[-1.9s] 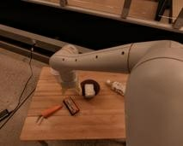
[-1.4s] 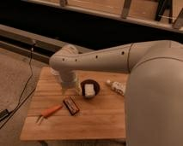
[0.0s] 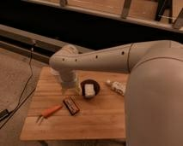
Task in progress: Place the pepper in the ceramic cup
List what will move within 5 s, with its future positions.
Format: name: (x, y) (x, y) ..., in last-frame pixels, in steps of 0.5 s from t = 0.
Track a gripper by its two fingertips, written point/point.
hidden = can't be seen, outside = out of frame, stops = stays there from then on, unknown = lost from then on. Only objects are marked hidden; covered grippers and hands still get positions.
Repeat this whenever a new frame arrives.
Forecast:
robot's right gripper: (64, 97)/(82, 95) (64, 97)/(82, 95) (60, 105)/(76, 97) (54, 111)/(67, 98) (47, 118)/(57, 102) (45, 124)/(52, 107) (45, 123)/(49, 106) (46, 120)/(49, 103) (50, 112)/(54, 96) (52, 105)/(59, 92) (45, 108)/(55, 94)

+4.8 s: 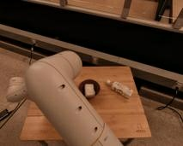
orange toy carrot: hidden (53, 100) (53, 100) (53, 100) (53, 100) (53, 100) (53, 101) (52, 98) (47, 92) (41, 87) (38, 84)
robot's right gripper: (48, 106)/(57, 93) (45, 109)/(55, 95) (49, 109)/(57, 95) (47, 110)/(55, 97) (47, 110)/(56, 97) (49, 109)/(55, 99) (52, 104)/(53, 103) (50, 99)/(51, 99) (47, 93)/(48, 92) (42, 88)/(43, 88) (37, 86)/(38, 85)

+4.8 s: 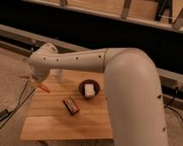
orange toy carrot: (38, 85) (37, 84) (37, 83) (36, 83) (40, 80) (50, 73) (54, 70) (58, 68) (59, 65) (58, 61) (56, 59)
robot's right gripper: (38, 86)/(39, 86) (37, 86)/(38, 85) (37, 86)/(38, 85) (37, 86)/(37, 85) (37, 84)/(37, 83) (49, 77)/(49, 76) (61, 74)/(62, 73) (62, 72)/(63, 71) (60, 68)/(61, 67) (59, 64)/(59, 63) (56, 62)/(56, 61)

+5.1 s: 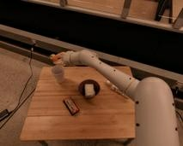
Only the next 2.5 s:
orange toy carrot: (55, 59) (53, 58) (51, 60) (51, 61) (53, 64) (55, 66)
robot's right gripper: (56, 62)/(56, 61) (53, 60)/(53, 59) (50, 62)/(51, 61) (50, 65)/(51, 64) (53, 68)/(53, 67) (53, 72)/(54, 68)

